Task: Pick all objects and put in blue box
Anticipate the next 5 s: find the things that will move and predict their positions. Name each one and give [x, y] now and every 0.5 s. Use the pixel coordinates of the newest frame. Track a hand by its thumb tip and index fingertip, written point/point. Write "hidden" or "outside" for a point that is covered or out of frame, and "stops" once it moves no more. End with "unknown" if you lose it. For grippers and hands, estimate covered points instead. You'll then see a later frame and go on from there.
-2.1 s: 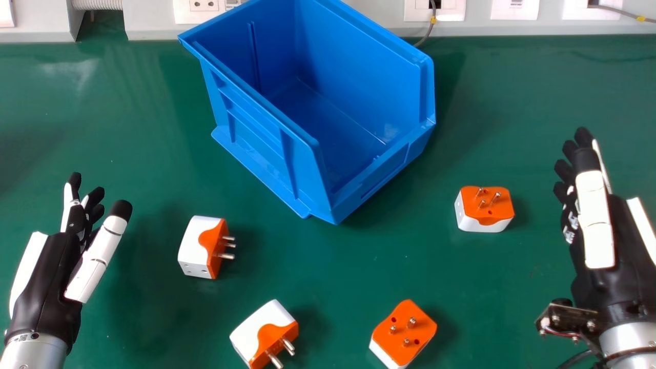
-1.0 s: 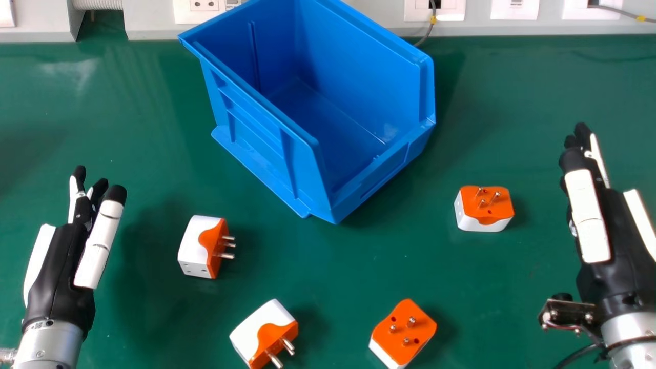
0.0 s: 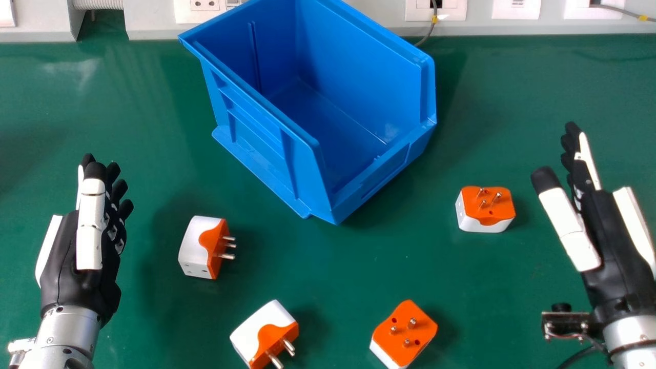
left robot hand: [95, 167]/[88, 158] [106, 177]/[90, 166] [107, 177]/[90, 165] [108, 177]/[91, 165] [108, 175]/[91, 164] [109, 174]/[92, 164] [108, 175]/[91, 164] [106, 178]/[89, 166] [104, 179]/[87, 165] [101, 179]/[83, 167] [98, 176]/[80, 165]
right robot hand: [541, 173]/[572, 126] [521, 188]/[556, 138] [487, 194]/[529, 129] [480, 214]/[511, 136] [480, 236]/[494, 146] [481, 258]/[478, 157] [486, 259]/[472, 158] [490, 260]/[468, 162] [490, 260]/[467, 165] [490, 254]/[470, 168] [498, 231]/[476, 170]

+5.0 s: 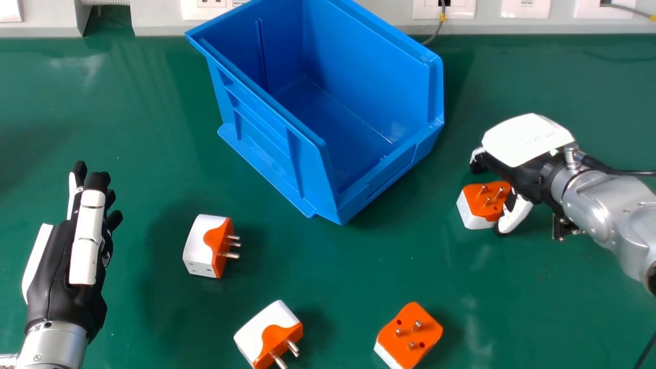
white and orange plug adapter: [484, 205] [482, 202] [485, 205] [488, 214] [488, 221] [485, 219] [460, 196] [418, 155] [391, 100] [367, 76] [340, 78]
left robot hand: [98, 176]/[80, 165] [96, 172]/[75, 162] [98, 174]/[77, 165] [98, 173]/[78, 163] [99, 172]/[80, 162] [101, 171]/[82, 163] [104, 167]/[85, 159] [108, 164]/[88, 155] [110, 165]/[91, 157] [113, 167]/[92, 159] [116, 166]/[95, 156]
right robot hand: [498, 231]/[476, 170] [501, 224]/[480, 176] [506, 229]/[487, 180] [507, 243]/[492, 190] [505, 254]/[493, 196] [500, 248]/[489, 191] [473, 228]/[463, 164] [435, 186]/[418, 120] [406, 130]/[394, 67] [385, 102]/[376, 44] [360, 102]/[351, 46]

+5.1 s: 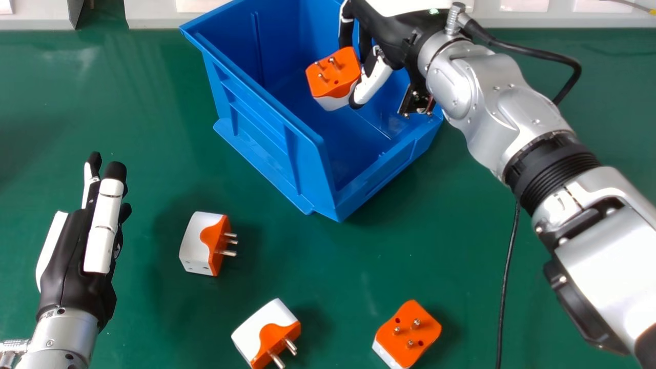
white and orange plug adapter: [334, 79] [322, 92] [320, 99] stops
right robot hand: [355, 103]/[345, 47] [344, 114]/[332, 62] [330, 112]/[315, 23] [321, 110]/[305, 0] [319, 102]/[307, 0] [332, 99]/[329, 6] [389, 157]/[412, 34] [434, 223]/[471, 79] [434, 320]/[437, 190] [427, 340]/[407, 222] [420, 361]/[377, 255]

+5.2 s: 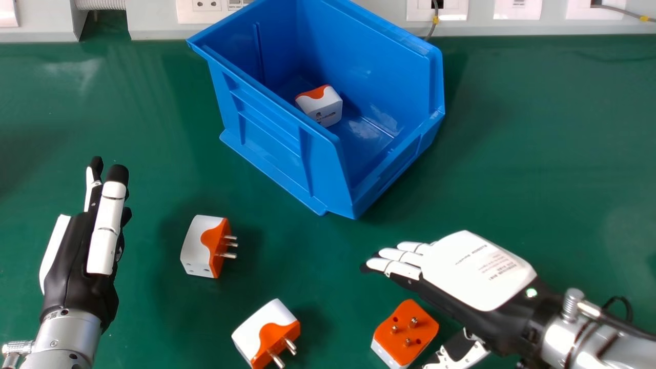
white and orange plug adapter: [405, 334] [405, 334] [405, 334] [405, 334] [405, 334] [405, 334] [405, 334] [399, 331] [394, 328] [400, 313] [412, 273]
left robot hand: [119, 169]/[97, 160] [117, 166]/[94, 157] [115, 164]/[92, 156] [114, 160]/[92, 153] [114, 157]/[91, 151] [112, 156]/[90, 150] [112, 156]/[90, 150] [111, 155]/[90, 150] [109, 154]/[88, 149] stops
right robot hand: [417, 368]/[365, 268] [434, 368]/[371, 289] [447, 368]/[377, 295] [438, 368]/[368, 302] [429, 368]/[359, 310] [424, 368]/[356, 304] [419, 368]/[354, 301] [417, 367]/[363, 302] [415, 364]/[376, 303] [416, 346]/[387, 284] [422, 307]/[402, 243]

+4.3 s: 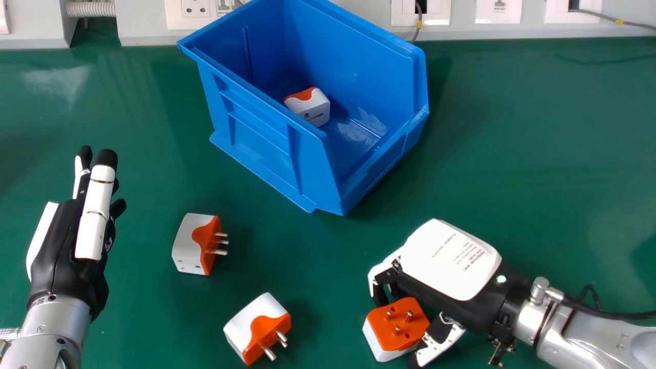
white and orange plug adapter: [396, 329] [407, 289] [418, 249] [427, 204] [431, 151] [424, 102] [375, 70] [347, 68] [339, 75] [341, 84] [347, 99]
left robot hand: [107, 154]/[86, 149] [107, 151]/[87, 146] [107, 148]/[88, 143] [108, 148]/[88, 143] [108, 150]/[88, 145] [109, 153]/[88, 148] [112, 158]/[90, 151] [115, 160]/[93, 151] [121, 159]/[99, 149] [127, 161]/[105, 150] [130, 162]/[107, 152]
right robot hand: [414, 362]/[380, 300] [420, 323]/[396, 260] [425, 284]/[412, 219] [429, 240]/[424, 174] [429, 189]/[430, 120] [421, 141]/[424, 72] [376, 105]/[374, 41] [353, 100]/[346, 41] [349, 107]/[339, 50] [354, 114]/[343, 58] [355, 120]/[342, 53]

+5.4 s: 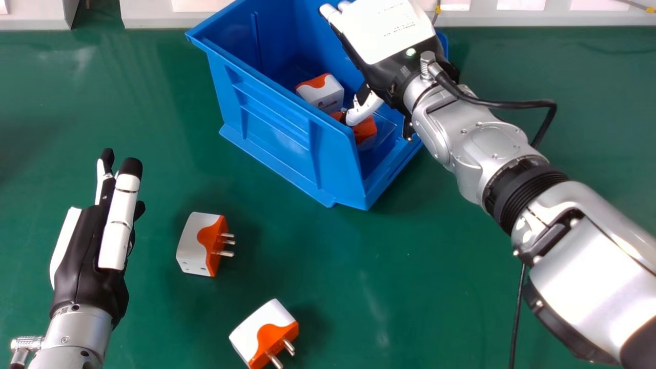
left robot hand: [132, 163]/[108, 152] [135, 161]/[111, 151] [139, 156]/[115, 147] [144, 149]/[119, 141] [145, 153]/[120, 145] [142, 163]/[116, 153] [139, 169]/[113, 159] [137, 167]/[112, 156] [137, 164]/[112, 155] [137, 159]/[113, 150] [137, 156]/[113, 146]
right robot hand: [344, 118]/[322, 10] [343, 116]/[325, 1] [333, 81]/[335, 0] [377, 54]/[405, 0] [425, 128]/[460, 18] [423, 256]/[435, 115] [374, 337]/[341, 214] [332, 360]/[278, 249] [311, 368]/[247, 276] [310, 368]/[246, 287] [312, 368]/[247, 295]

